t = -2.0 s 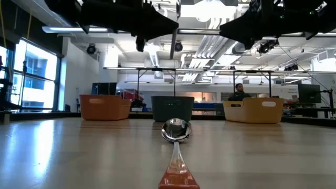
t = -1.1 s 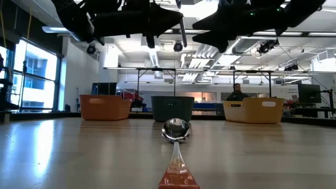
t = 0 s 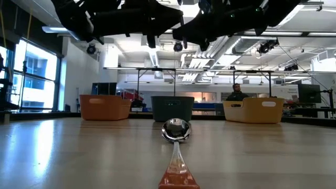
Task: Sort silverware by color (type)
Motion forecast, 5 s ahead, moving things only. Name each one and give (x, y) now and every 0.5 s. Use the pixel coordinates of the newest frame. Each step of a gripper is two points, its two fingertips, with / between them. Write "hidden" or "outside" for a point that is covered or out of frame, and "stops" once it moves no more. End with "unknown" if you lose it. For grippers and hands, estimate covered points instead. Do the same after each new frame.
gray-handled spoon: (182, 22) (188, 24) (201, 38) (232, 61) (244, 84) (248, 101) hidden hidden hidden hidden hidden
robot's left gripper: (183, 18)/(183, 15) (177, 26)/(178, 18) (167, 34)/(167, 25) (168, 32)/(167, 23) (168, 32)/(167, 23) (168, 33)/(167, 24) (168, 33)/(167, 24) (168, 33)/(167, 24) (168, 34)/(167, 25) (167, 38)/(167, 30) (168, 56)/(167, 50)
robot's right gripper: (173, 34)/(173, 36) (179, 30)/(179, 32) (202, 58)/(203, 58) (238, 73)/(239, 72) (254, 96)/(256, 95) (256, 107)/(258, 107) (260, 112)/(263, 112) (272, 115)/(275, 114) (264, 115)/(269, 115) (257, 102)/(263, 102) (243, 78)/(244, 78)

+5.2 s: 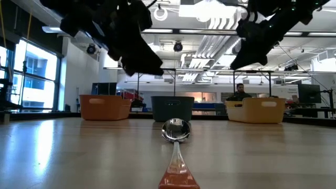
red-handled silver spoon: (177, 154) (177, 154) (177, 154) (175, 128) (179, 105) (183, 82) (172, 101) (173, 102) (174, 105) hidden hidden
robot's left gripper: (162, 74)/(161, 66) (171, 117)/(170, 103) (179, 138)/(178, 129) (174, 99)/(174, 99) (170, 55)/(170, 55) (170, 71)/(170, 71) (163, 90)/(163, 90) (166, 89)/(166, 89) (165, 97)/(166, 96) (166, 84)/(169, 82) (162, 78)/(164, 78)
robot's right gripper: (233, 69)/(233, 70) (227, 66)/(228, 67) (227, 65)/(227, 66) (226, 64)/(226, 65) stops

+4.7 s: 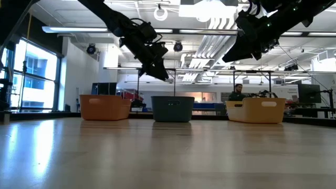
gold spoon: hidden hidden hidden hidden hidden hidden hidden hidden hidden (321, 93) (303, 71)
robot's left gripper: (165, 80)/(168, 78) (165, 70)/(166, 70) (157, 46)/(157, 45) (152, 35)/(153, 35) (151, 28)/(152, 27) (151, 24)/(151, 24) (151, 25)/(151, 24) (151, 25)/(151, 24) (150, 26)/(150, 25) (152, 30)/(152, 30) (166, 31)/(166, 31)
robot's right gripper: (223, 61)/(224, 62) (225, 63)/(226, 64) (227, 61)/(228, 62) (229, 57)/(229, 57) (271, 70)/(271, 70) outside outside outside outside (333, 117)/(333, 117) (286, 80)/(286, 81)

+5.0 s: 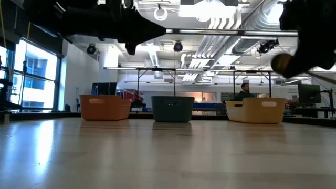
gold spoon: (303, 71) (239, 20) (209, 5) (208, 3) (207, 3) (206, 3) (205, 3) (175, 21) (130, 52) (117, 84) (114, 98)
robot's left gripper: (166, 31)/(166, 31) (167, 15)/(166, 9) outside outside outside outside outside (196, 7)/(196, 7) (128, 60)/(128, 60) (120, 90)/(120, 90) (115, 101)/(115, 102)
robot's right gripper: (286, 80)/(286, 81) outside outside outside outside outside outside outside outside (195, 1)/(195, 1) (195, 1)/(195, 1)

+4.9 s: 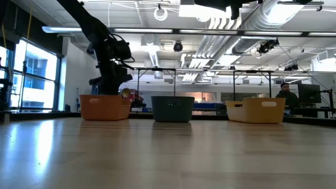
robot's left gripper: (115, 101)/(115, 101) (109, 105)/(109, 105) (107, 109)/(108, 109) (108, 107)/(110, 107) (126, 78)/(127, 78) (135, 59)/(135, 59) (113, 46)/(113, 46) (97, 40)/(96, 40) (86, 36)/(85, 36) (88, 45)/(88, 44) (89, 47)/(89, 47)
robot's right gripper: (195, 1)/(195, 1) (195, 1)/(195, 1) (195, 1)/(195, 1) (195, 5)/(195, 5) (206, 33)/(206, 33) (225, 50)/(225, 50) (244, 54)/(244, 54) (256, 48)/(256, 48) (257, 47)/(257, 47) (256, 55)/(256, 55) (256, 55)/(256, 55)

